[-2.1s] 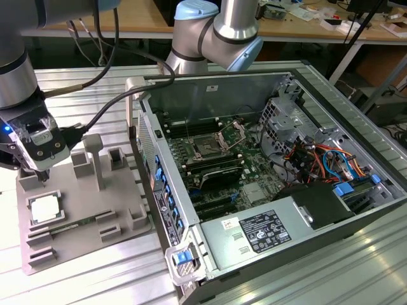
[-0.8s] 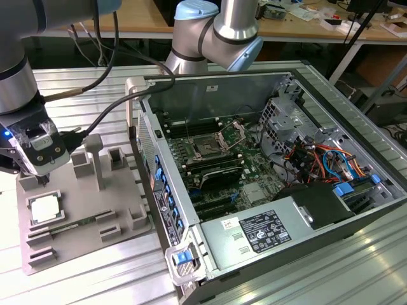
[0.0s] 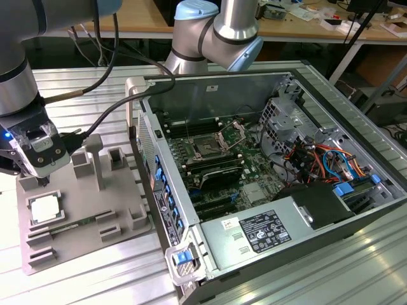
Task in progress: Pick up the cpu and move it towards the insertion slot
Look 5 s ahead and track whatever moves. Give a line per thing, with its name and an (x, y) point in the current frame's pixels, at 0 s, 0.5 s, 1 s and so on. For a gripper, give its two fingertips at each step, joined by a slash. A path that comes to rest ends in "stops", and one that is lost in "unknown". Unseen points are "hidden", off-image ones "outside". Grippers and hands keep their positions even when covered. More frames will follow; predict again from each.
gripper: (44, 179)/(43, 179) (44, 180)/(44, 180) (44, 180)/(44, 180) (44, 181)/(44, 181) (45, 181)/(44, 181) (44, 183)/(44, 183) (44, 185)/(43, 185) (44, 187)/(44, 187) stops

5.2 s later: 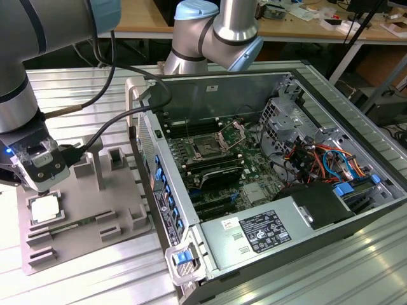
gripper: (44, 189)/(43, 189) (44, 189)/(44, 190) (44, 190)/(44, 190) (44, 190)/(44, 190) (44, 190)/(44, 191) (45, 191)/(44, 191) (44, 193)/(43, 193) (43, 195)/(42, 195) (43, 197)/(43, 197) (43, 199)/(42, 199) (42, 201)/(42, 201)

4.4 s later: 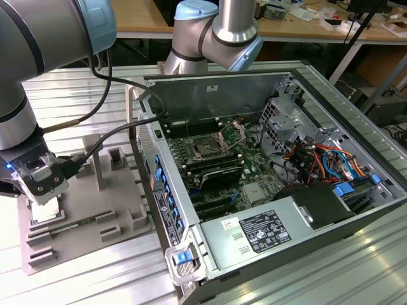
gripper: (43, 199)/(42, 199) (42, 200)/(42, 201) (43, 201)/(42, 201) (43, 201)/(42, 201) (53, 199)/(32, 204) (58, 197)/(25, 205) (58, 197)/(25, 205) (57, 198)/(24, 206) (58, 200)/(26, 209) (59, 202)/(27, 210) (59, 203)/(28, 212)

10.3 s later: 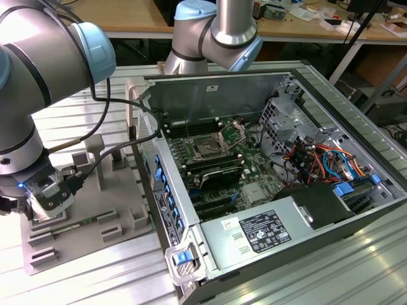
silver square CPU: (46, 209) (46, 209) (46, 209) (46, 208) (45, 207) (45, 206) (44, 205) (43, 204) stops

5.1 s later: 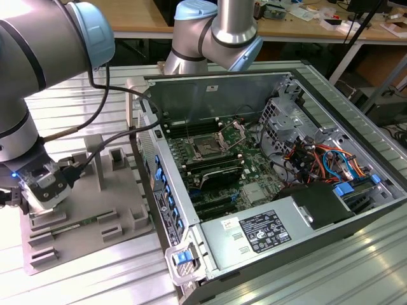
silver square CPU: (42, 202) (41, 201) (41, 200) (40, 199) (40, 198) (39, 197) stops
gripper: (57, 199)/(28, 208) (56, 197)/(27, 206) (55, 197)/(26, 206) (55, 196)/(26, 205) (55, 195)/(25, 204) (54, 195)/(25, 203) stops

